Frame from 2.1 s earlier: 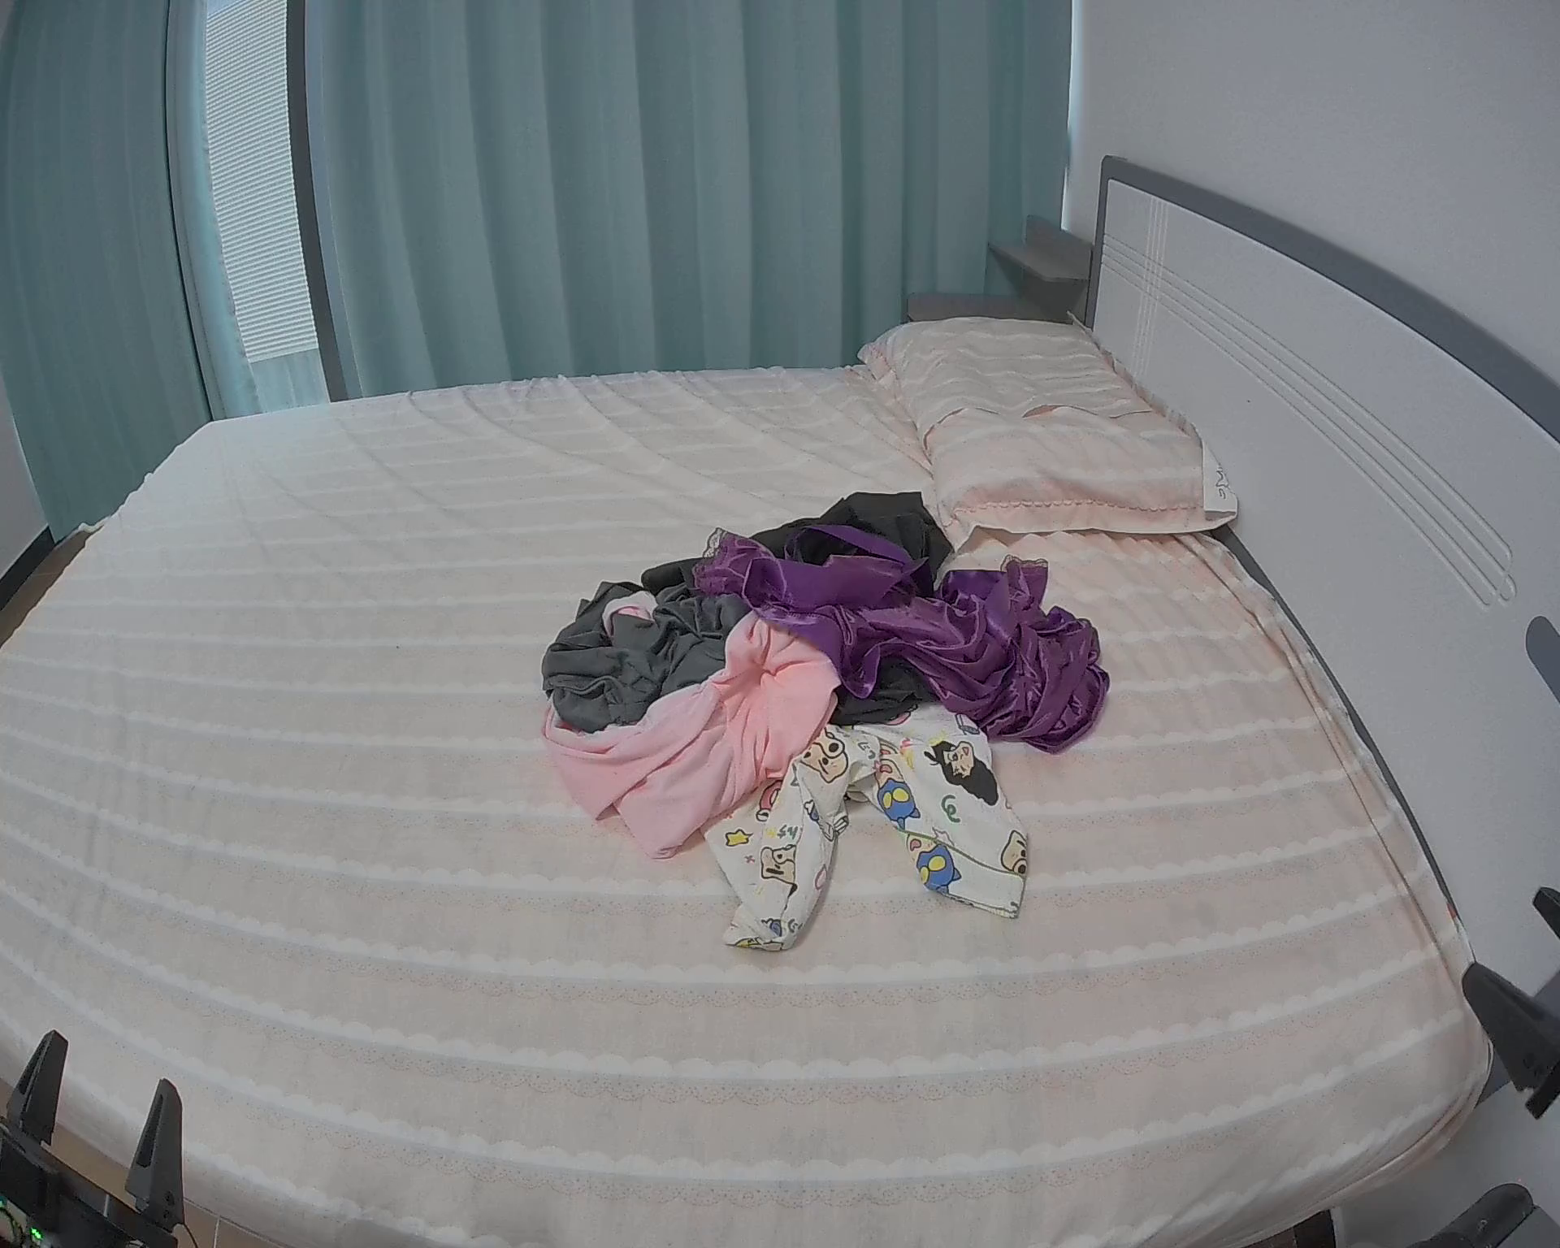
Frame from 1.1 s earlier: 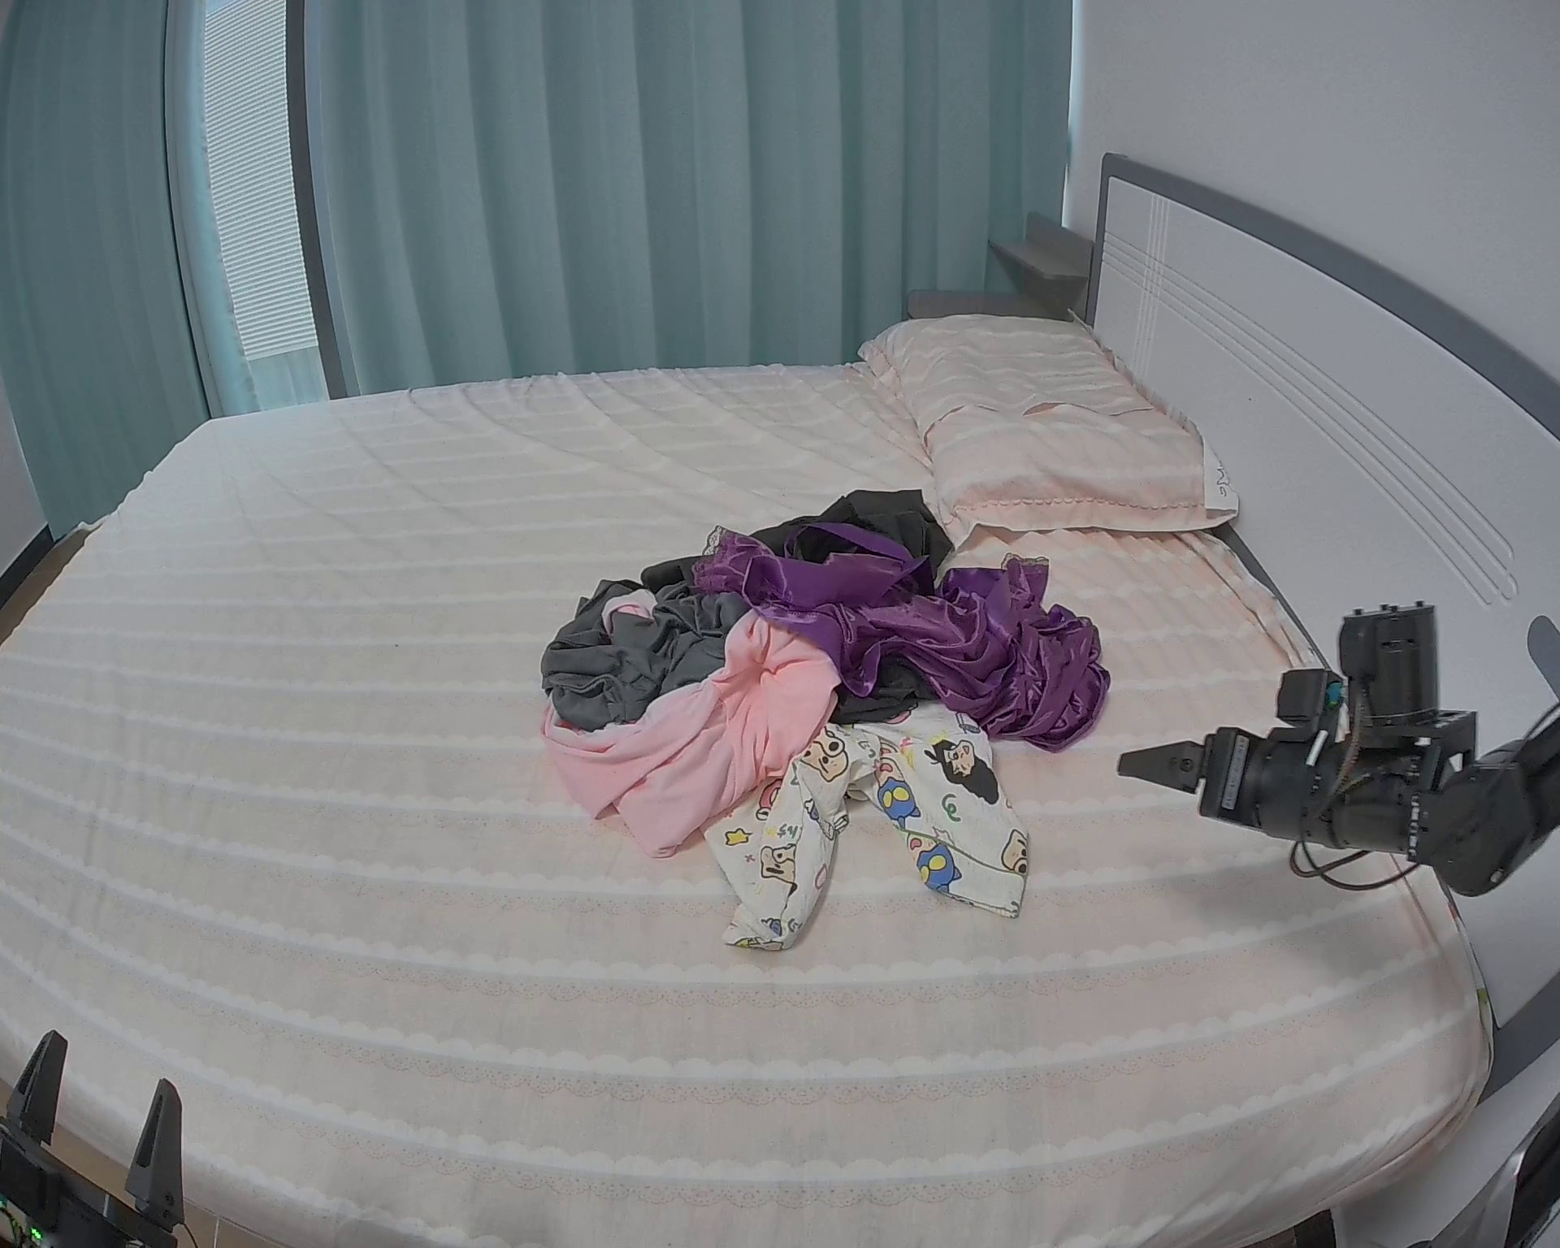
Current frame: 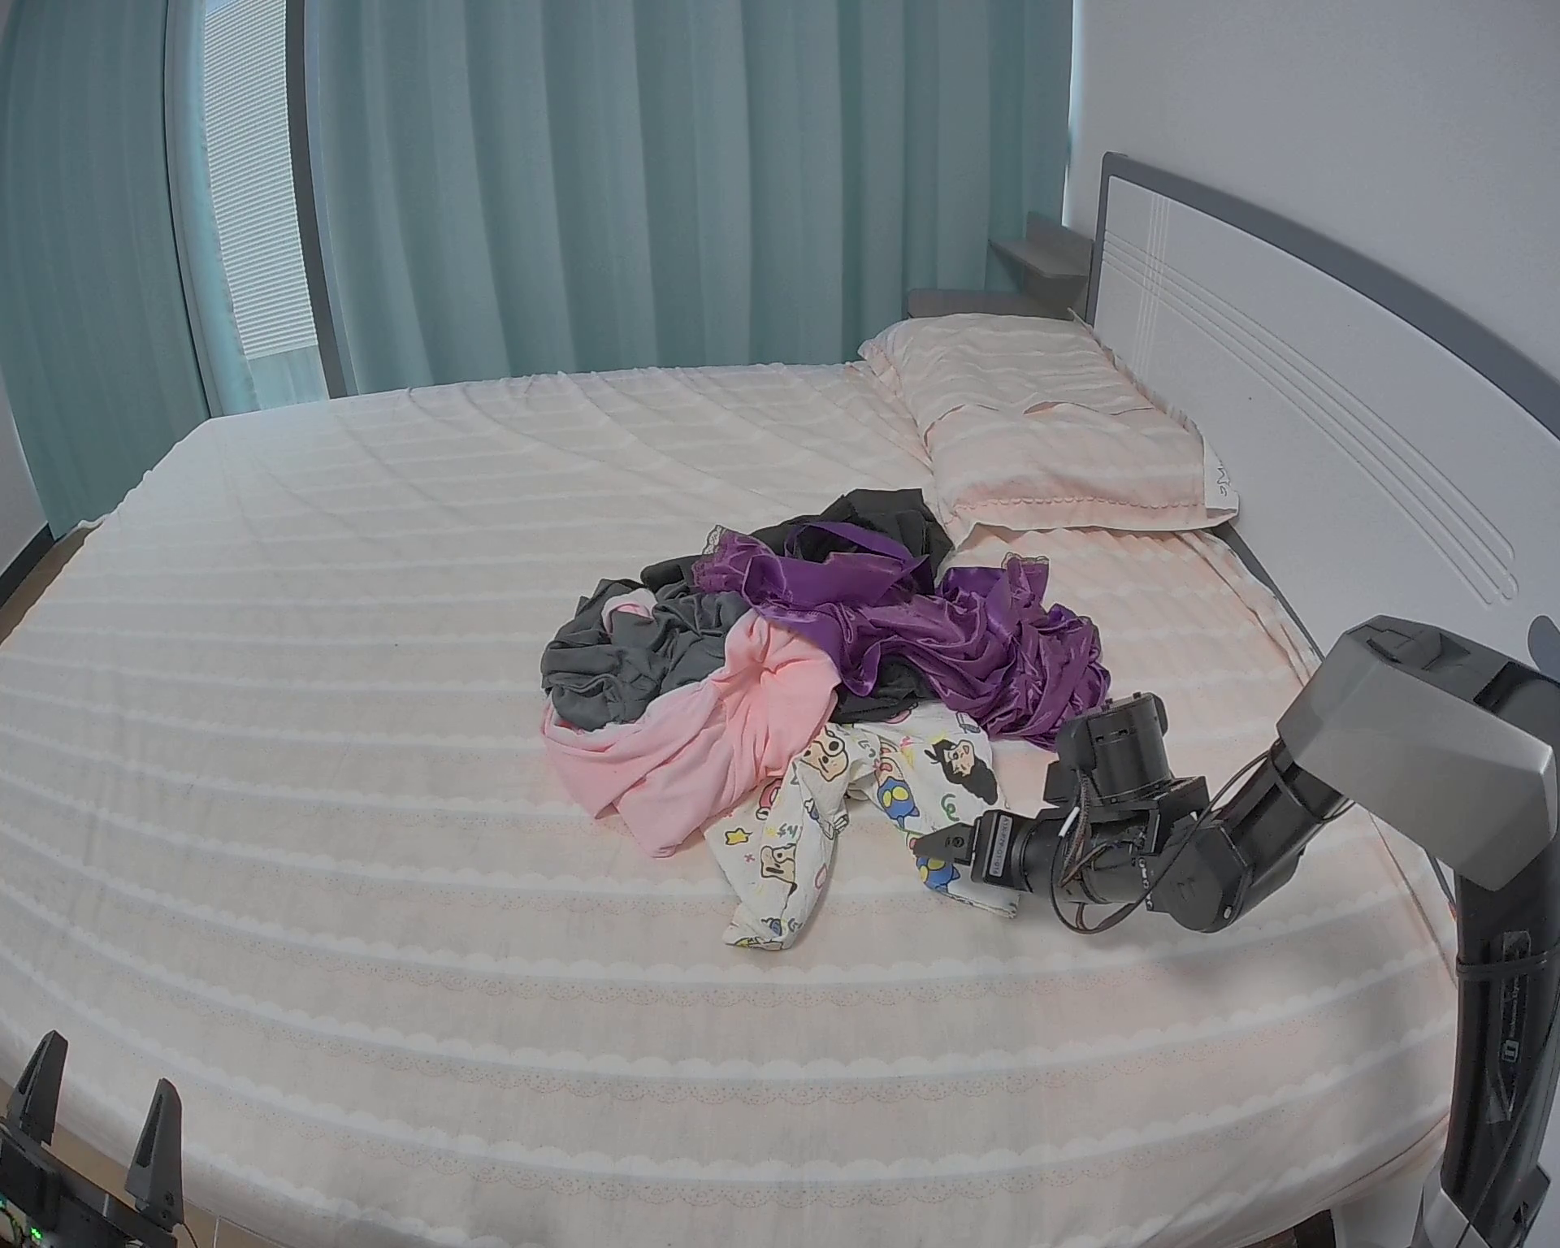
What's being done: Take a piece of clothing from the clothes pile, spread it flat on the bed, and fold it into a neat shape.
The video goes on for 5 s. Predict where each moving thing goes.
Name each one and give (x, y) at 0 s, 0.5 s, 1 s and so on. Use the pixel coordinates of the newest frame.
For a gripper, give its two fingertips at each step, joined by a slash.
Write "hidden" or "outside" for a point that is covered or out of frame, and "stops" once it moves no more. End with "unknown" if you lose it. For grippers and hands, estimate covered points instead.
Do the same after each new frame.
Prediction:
white cartoon-print pajama shirt: (868, 809) (863, 809) (869, 813) (897, 822) (943, 804) (994, 813) (1011, 838) (1005, 846) (1001, 851) stops
robot's left gripper: (60, 1037)/(166, 1083) (60, 1037)/(166, 1083) (60, 1036)/(166, 1083) (40, 1011)/(139, 1062) (79, 836)/(174, 910) (416, 858)/(539, 942) (626, 932)/(763, 984) (684, 931)/(808, 964) (710, 912)/(824, 937) (772, 910)/(801, 916) (764, 904)/(773, 905)
robot's right gripper: (921, 845)/(1013, 868) (936, 858)/(955, 862) (978, 868)/(985, 869) (1065, 912)/(1071, 913) (1166, 743)/(1169, 746) (1262, 709)/(1262, 712) (1252, 827)/(1251, 829) (1213, 834)/(1213, 836) (1200, 808)/(1200, 812) (1194, 802)/(1194, 806) (1207, 797)/(1208, 802)

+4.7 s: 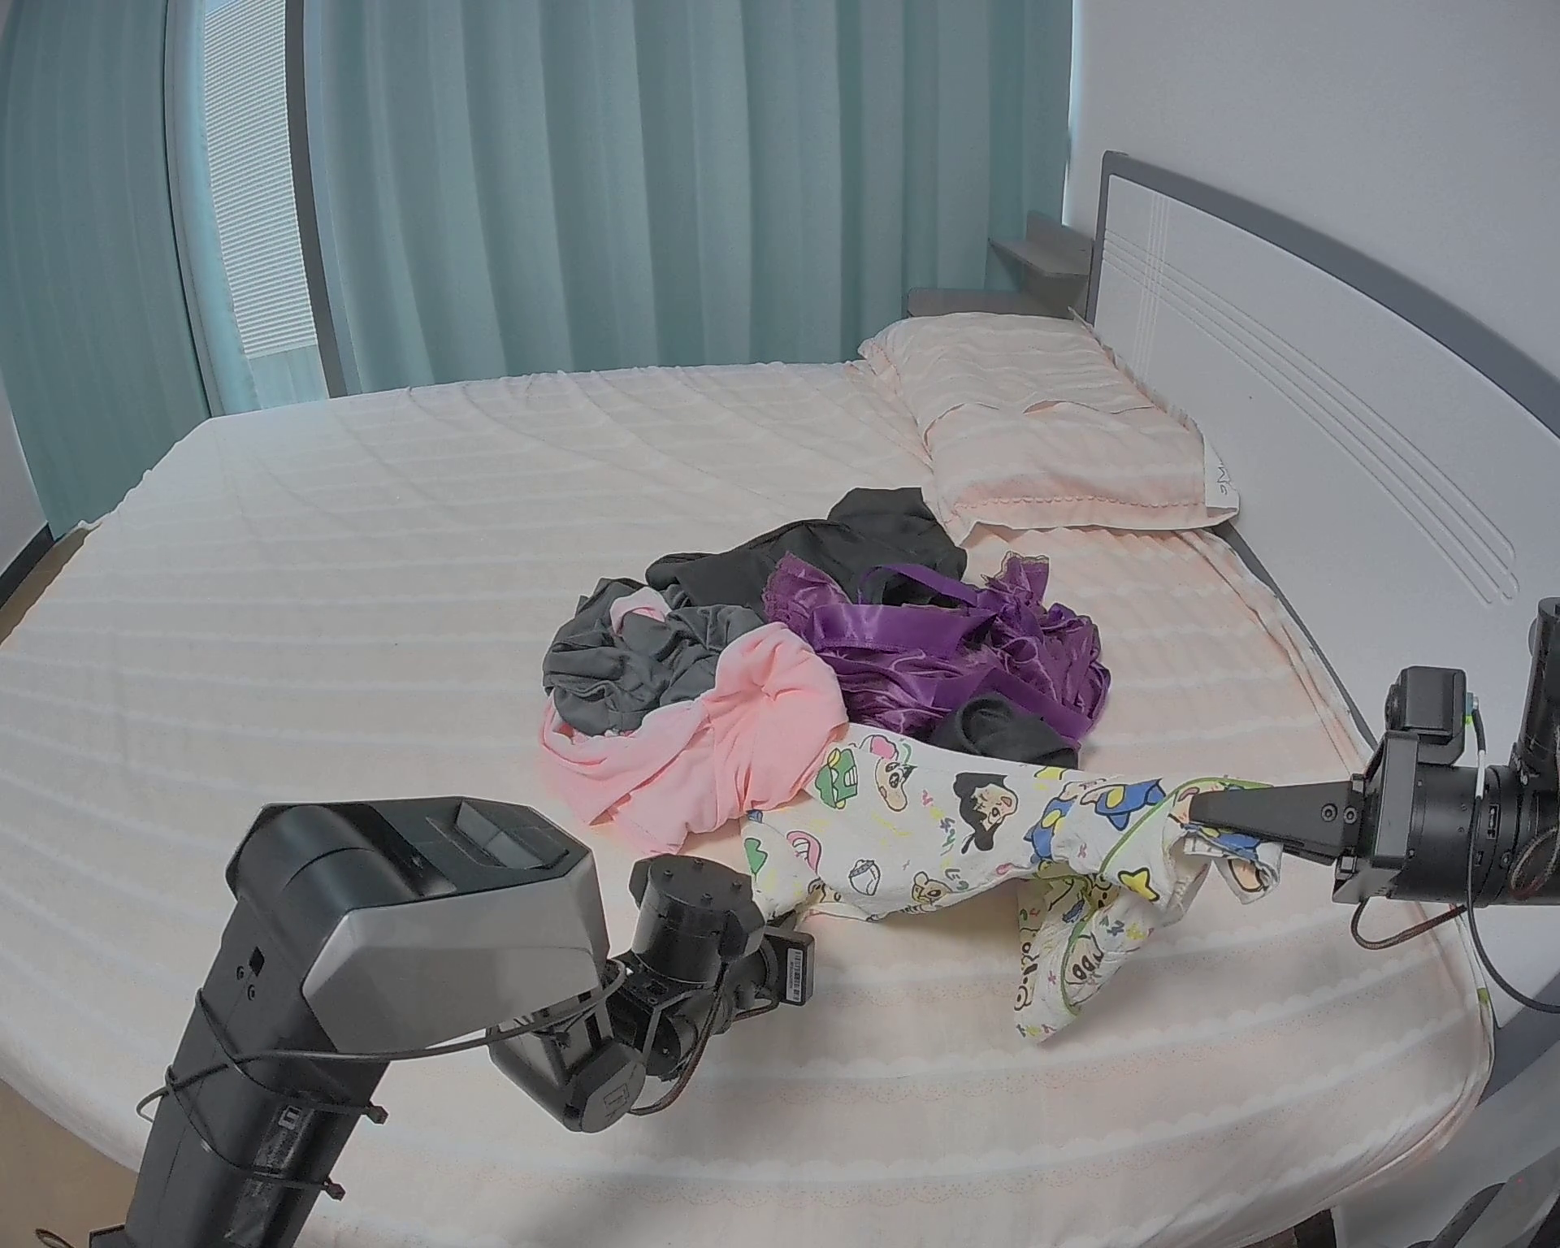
white cartoon-print pajama shirt: (999, 853) (994, 863) (937, 799) (879, 734) (860, 853) (853, 892) (834, 834) (838, 831) (842, 829) (846, 847) (848, 852)
robot's left gripper: (780, 915)/(789, 916) (739, 869)/(748, 869) (654, 690)/(665, 688) (586, 458)/(598, 451) (576, 712)/(586, 706) (600, 815)/(610, 809) (604, 835)/(614, 830) (603, 832)/(613, 826) (576, 807)/(585, 802) (550, 789)/(559, 783) (494, 722)/(503, 715)
robot's right gripper: (1195, 804)/(1196, 808) (1208, 800)/(1209, 804) (1075, 742)/(1080, 747) (1116, 428)/(1118, 435) (1050, 687)/(1053, 691) (1031, 781)/(1034, 784) (1046, 791)/(1049, 795) (1051, 783)/(1053, 787) (1055, 765)/(1058, 769) (1023, 716)/(1026, 720) (992, 675)/(995, 679)

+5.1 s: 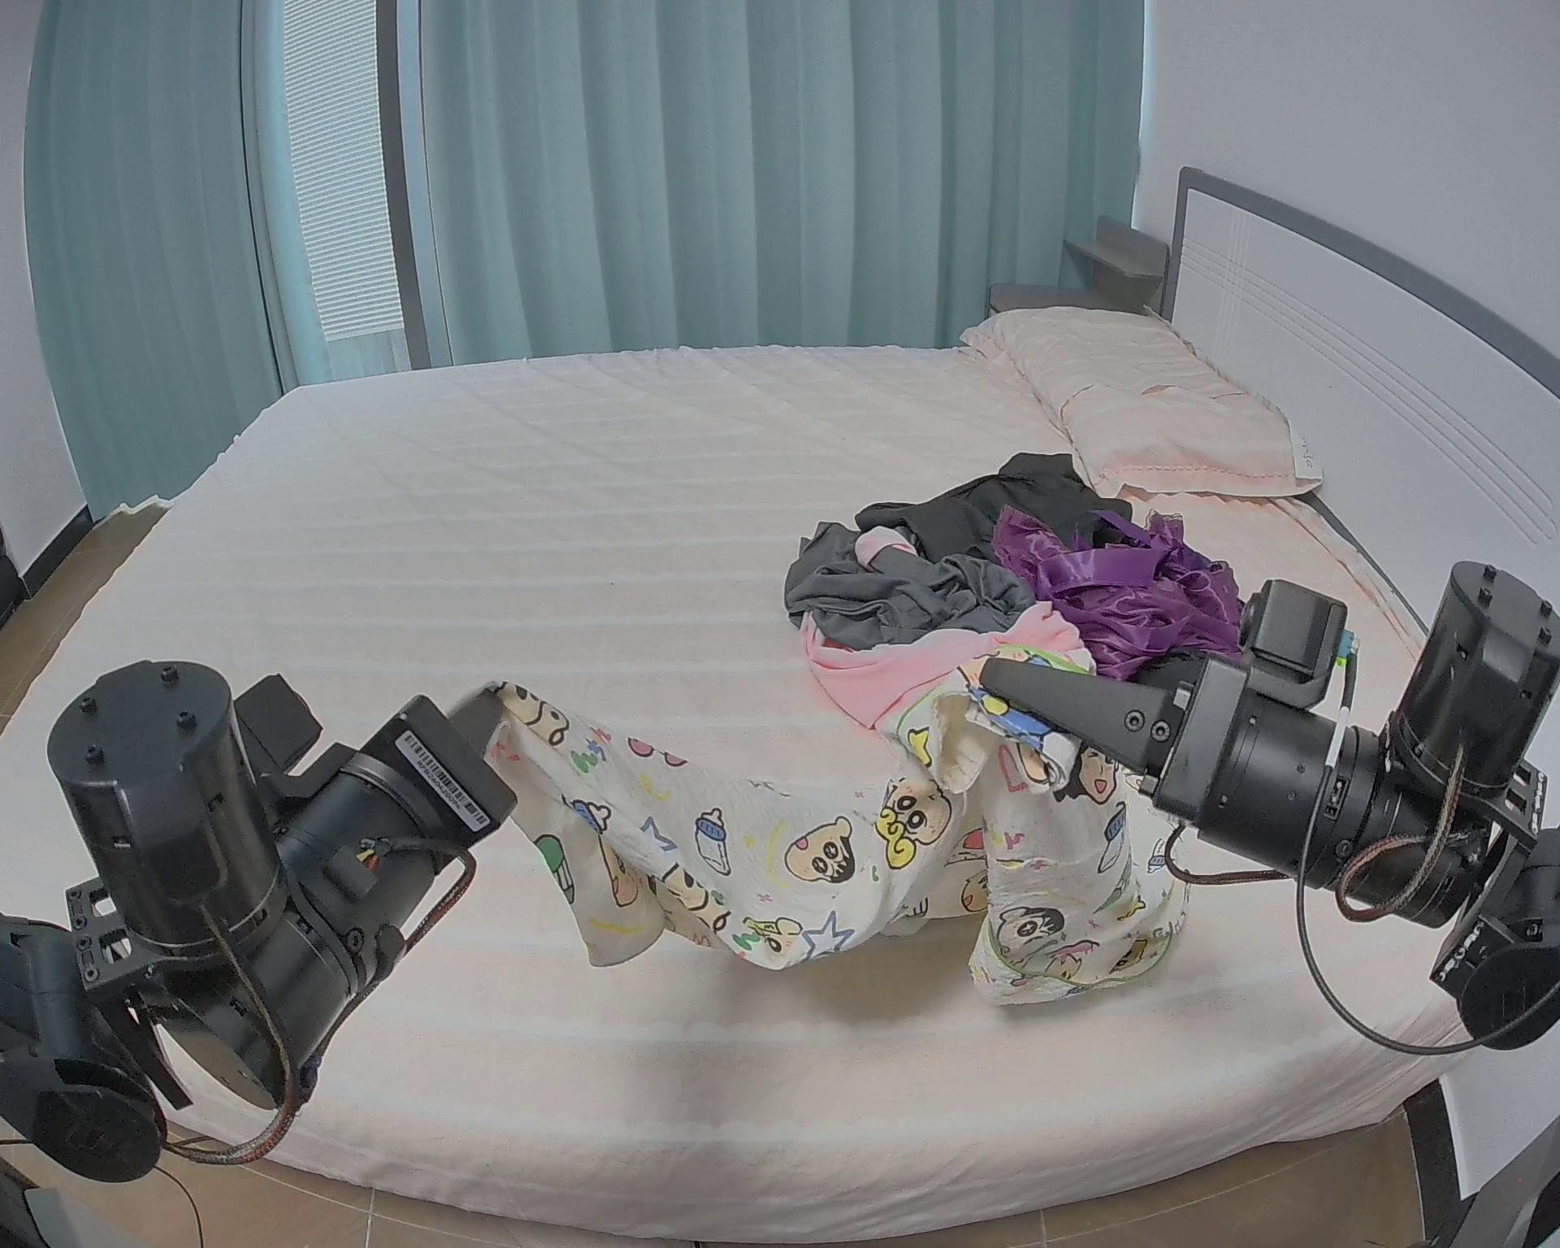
white cartoon-print pajama shirt: (848, 848) (841, 831) (836, 818) (831, 808) (832, 793) (838, 775) (825, 710) (834, 678) (843, 683) (849, 743) (870, 829)
robot's left gripper: (481, 711)/(490, 704) (436, 662)/(444, 654) (423, 602)/(431, 592) (398, 572)/(406, 562) (436, 632)/(445, 624) (425, 628)/(434, 620) (305, 504)/(313, 493) (356, 431)/(366, 421) (449, 482)/(458, 474) (473, 501)/(482, 494) (517, 581)/(526, 575)
robot's right gripper: (989, 669)/(993, 673) (995, 591)/(1000, 596) (1003, 534)/(1009, 539) (1063, 470)/(1069, 477) (1084, 512)/(1089, 518) (1156, 493)/(1159, 499) (1332, 257)/(1330, 267) (1249, 161)/(1251, 171) (1148, 270)/(1152, 278) (1118, 318)/(1123, 324) (1104, 399)/(1110, 404)

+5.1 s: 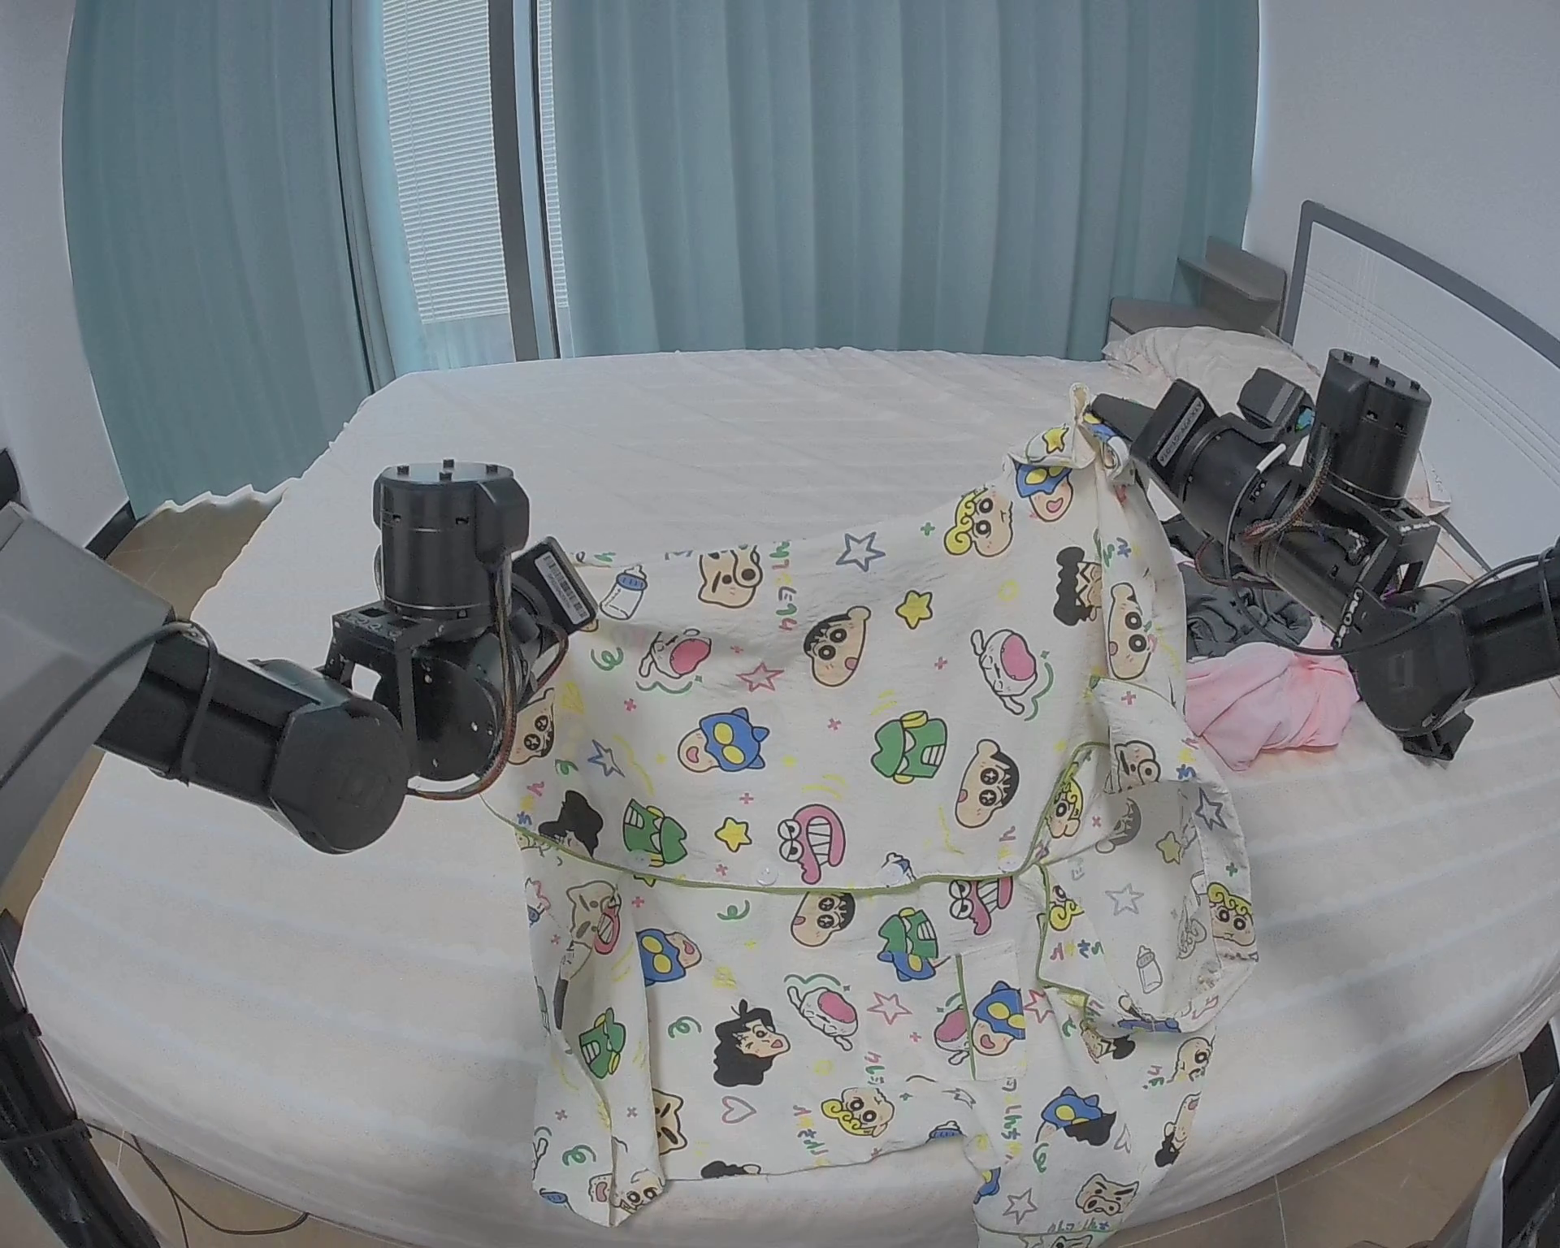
white cartoon-print pajama shirt: (873, 841) (881, 861) (891, 871) (902, 878) (911, 897) (898, 936) (897, 938) (897, 938) (896, 920) (895, 901) (895, 899)
robot's left gripper: (521, 594)/(530, 588) (530, 626)/(539, 621) (507, 628)/(516, 623) (534, 638)/(542, 633) (545, 658)/(616, 619) (516, 683)/(612, 628) (480, 728)/(579, 666) (475, 881)/(569, 800) (502, 925)/(595, 837) (504, 947)/(598, 863) (504, 937)/(596, 852)
robot's right gripper: (1102, 410)/(1107, 415) (1098, 454)/(1103, 460) (1104, 472)/(1110, 477) (1109, 493)/(1114, 498) (1113, 532)/(1119, 538) (1074, 582)/(1142, 637) (1139, 677)/(1202, 733) (1243, 816)/(1290, 855) (1239, 855)/(1282, 888) (1232, 818)/(1277, 857) (1175, 800)/(1228, 835)

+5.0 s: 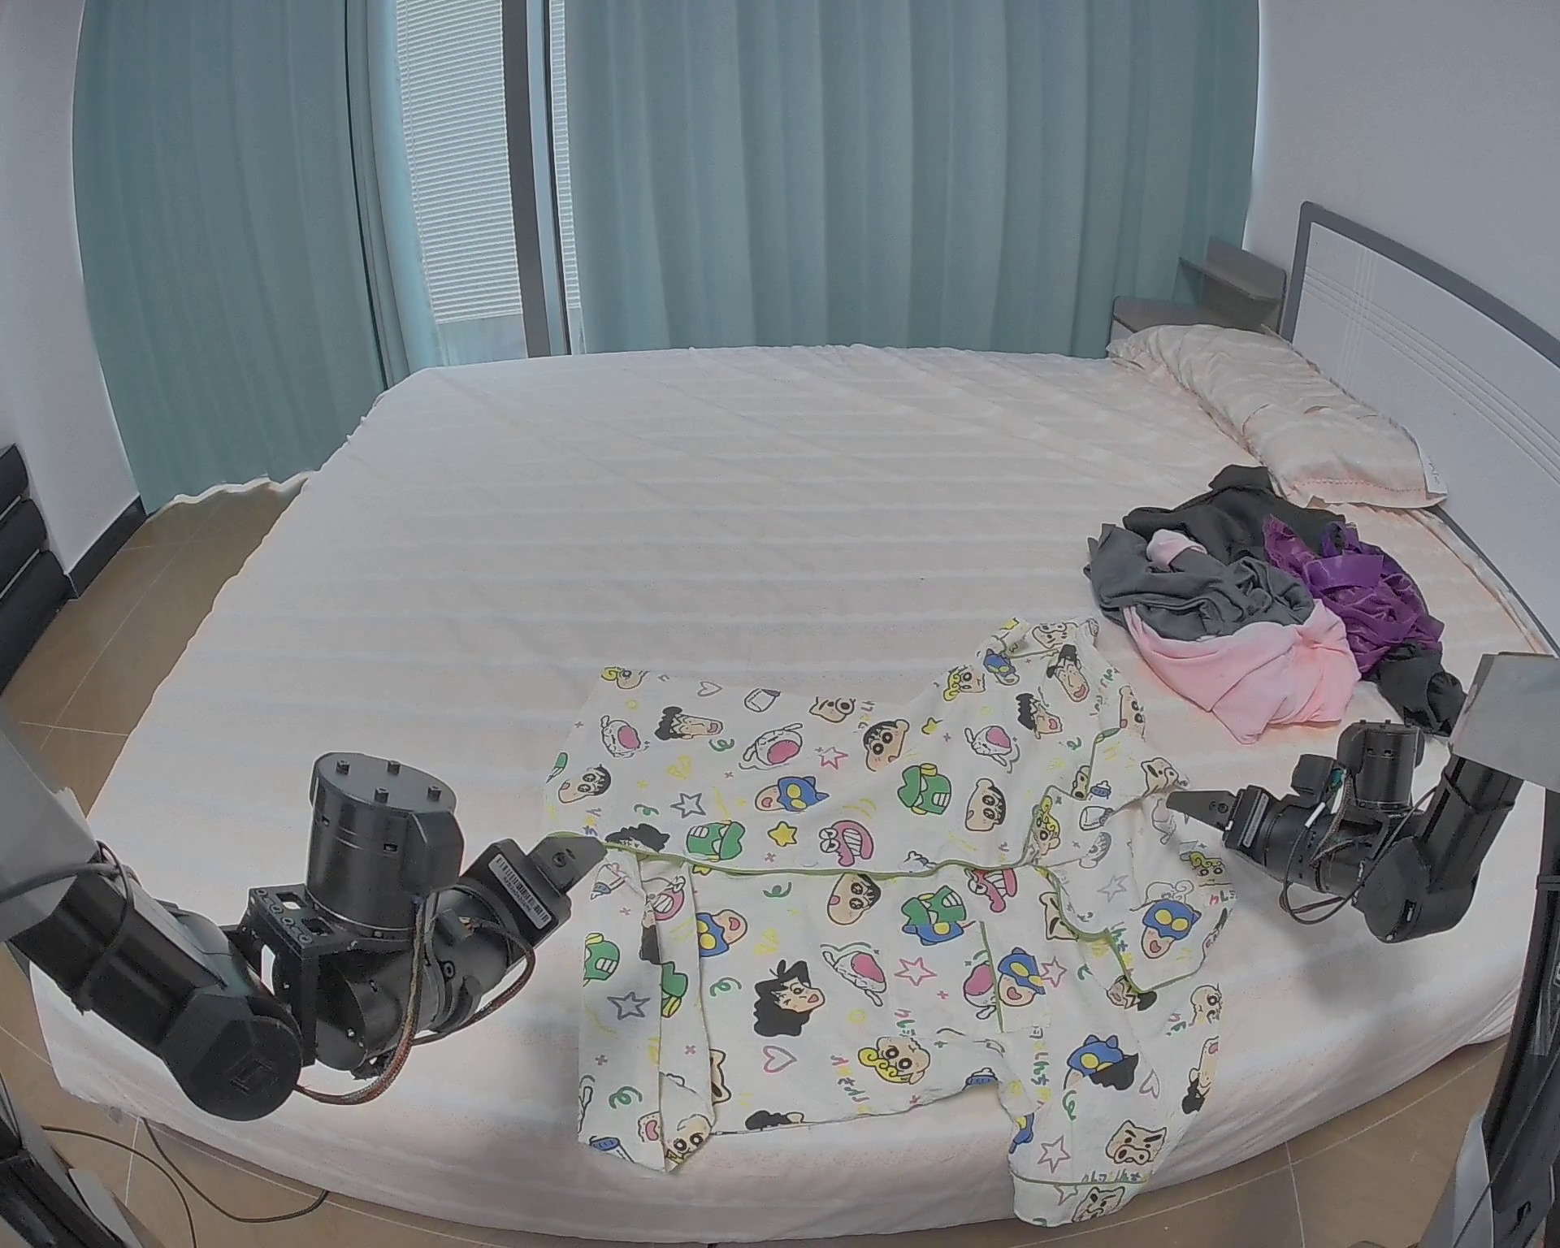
white cartoon-print pajama shirt: (895, 899) (895, 899) (895, 899) (895, 899) (898, 899) (910, 899) stops
robot's left gripper: (504, 937)/(596, 852) (507, 936)/(599, 850) (515, 932)/(602, 840) (516, 924)/(598, 827) (516, 924)/(598, 827) (516, 926)/(599, 830) (518, 937)/(602, 844) (562, 947)/(646, 858) (581, 926)/(691, 872) (574, 942)/(696, 928) (488, 936)/(607, 927)
robot's right gripper: (1174, 798)/(1228, 834) (1169, 811)/(1224, 847) (1166, 812)/(1221, 850) (1170, 820)/(1210, 848) (1206, 822)/(1208, 825) (1272, 809)/(1274, 811) (1277, 802)/(1300, 824) (1295, 769)/(1346, 823) (1272, 790)/(1332, 846) (1236, 807)/(1302, 858) (1233, 817)/(1300, 866)

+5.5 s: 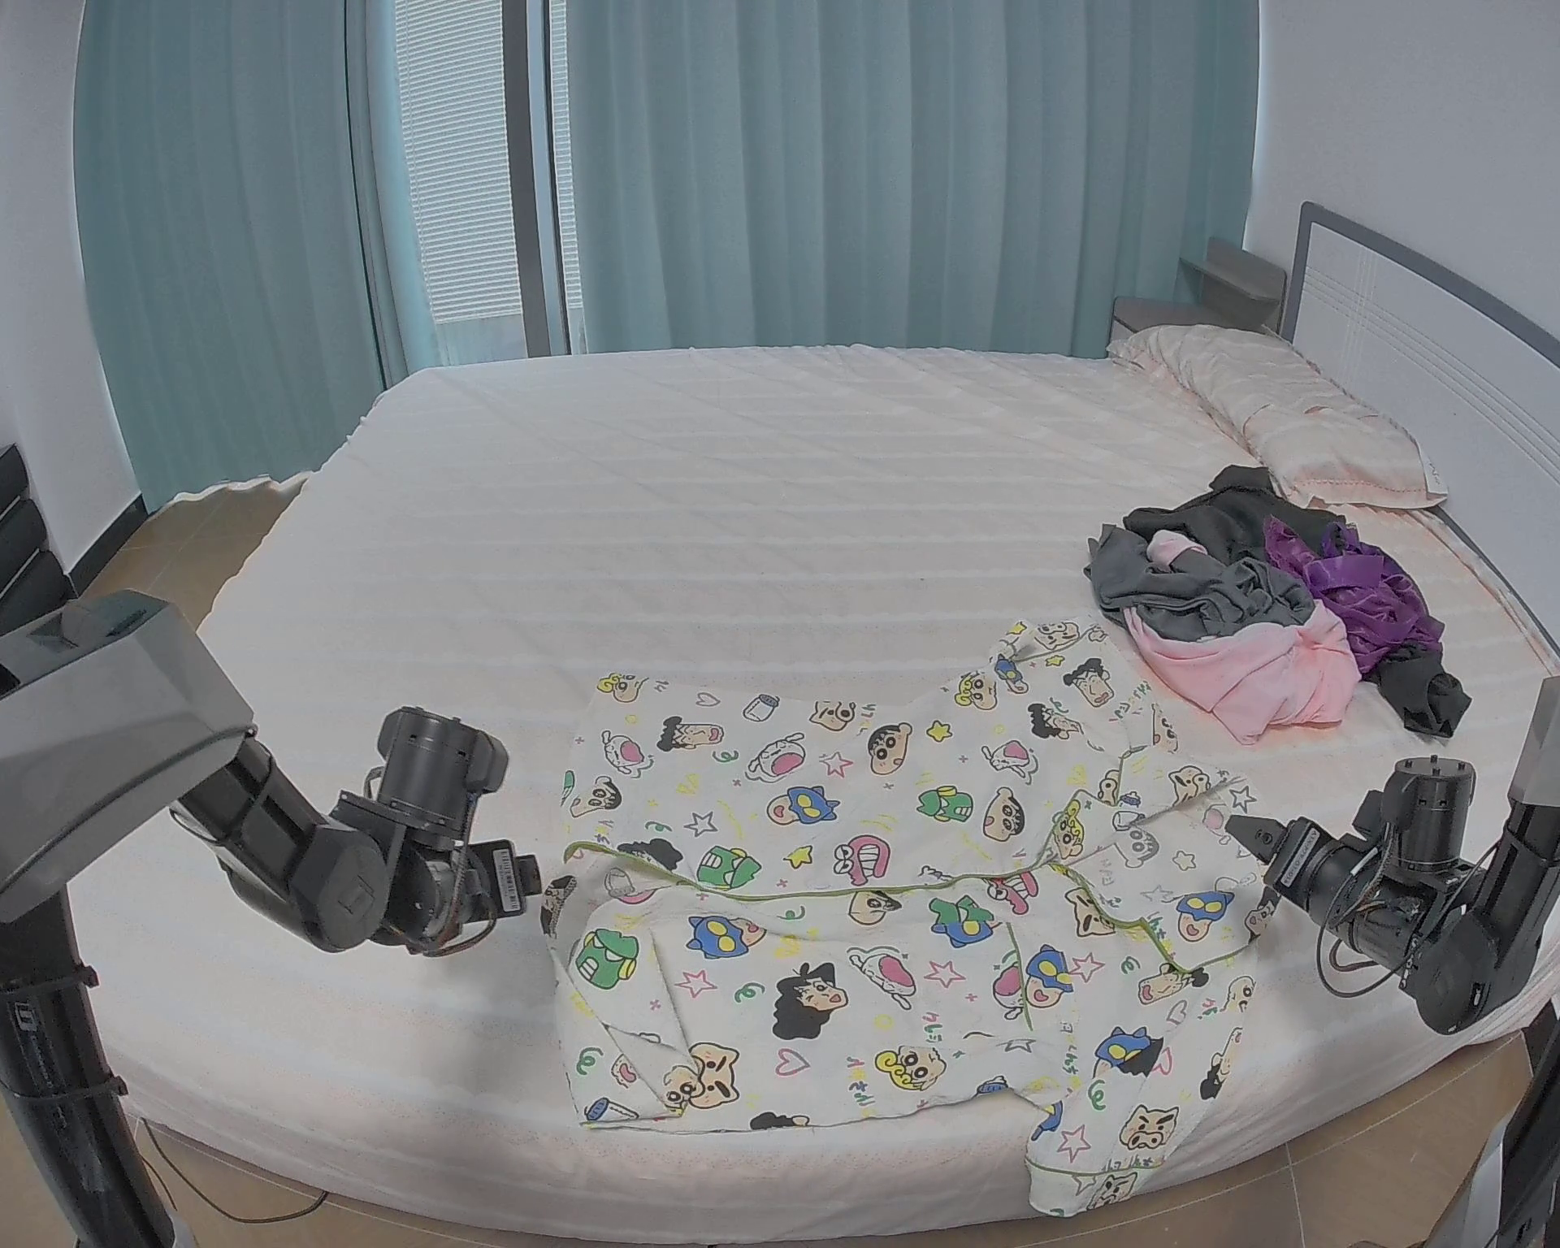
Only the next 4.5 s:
white cartoon-print pajama shirt: (912, 899) (912, 899) (912, 899) (903, 899) (892, 899) stops
robot's left gripper: (413, 892)/(527, 877) (398, 886)/(499, 855) (490, 916)/(591, 881) (509, 928)/(515, 926) (458, 933)/(464, 932) (400, 938)/(497, 913) (474, 959)/(569, 897) (510, 996)/(609, 939) (524, 900)/(530, 896) (473, 851)/(479, 848)

